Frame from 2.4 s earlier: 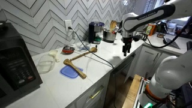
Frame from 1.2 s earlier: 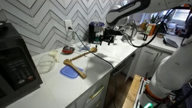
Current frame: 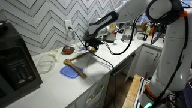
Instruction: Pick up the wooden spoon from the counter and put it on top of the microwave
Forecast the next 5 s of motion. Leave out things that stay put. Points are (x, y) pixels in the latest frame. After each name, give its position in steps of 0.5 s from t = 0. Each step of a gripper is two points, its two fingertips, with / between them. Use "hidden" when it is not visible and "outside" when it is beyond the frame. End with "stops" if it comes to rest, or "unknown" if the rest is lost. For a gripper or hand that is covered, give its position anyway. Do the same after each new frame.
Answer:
long wooden spoon: (85, 54) (85, 54) (85, 54) (85, 53) (88, 52) (100, 45) (108, 34) (106, 23) (100, 21) (91, 17) (63, 8)
gripper: (95, 52)/(87, 51) (94, 53)/(87, 50) (90, 52)/(85, 49) (88, 54)/(87, 53) (90, 53)/(89, 52) (103, 45)/(101, 44) (114, 33)/(113, 32) (112, 19)/(111, 17) (105, 22)/(104, 20) (99, 17)/(98, 14) (76, 10)/(75, 8)

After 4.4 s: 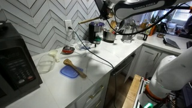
long wooden spoon: (97, 18) (68, 10) (46, 4) (37, 1) (27, 3) (4, 11) (3, 15) (3, 13) (6, 16) (9, 23) (8, 26)
gripper: (101, 19)/(100, 17) (83, 11)/(82, 8) (49, 8)/(47, 4) (43, 5)/(41, 1) (32, 4)/outside outside outside (5, 19)/outside (9, 20)/(3, 17) (10, 29)/(6, 26) (3, 33)/outside

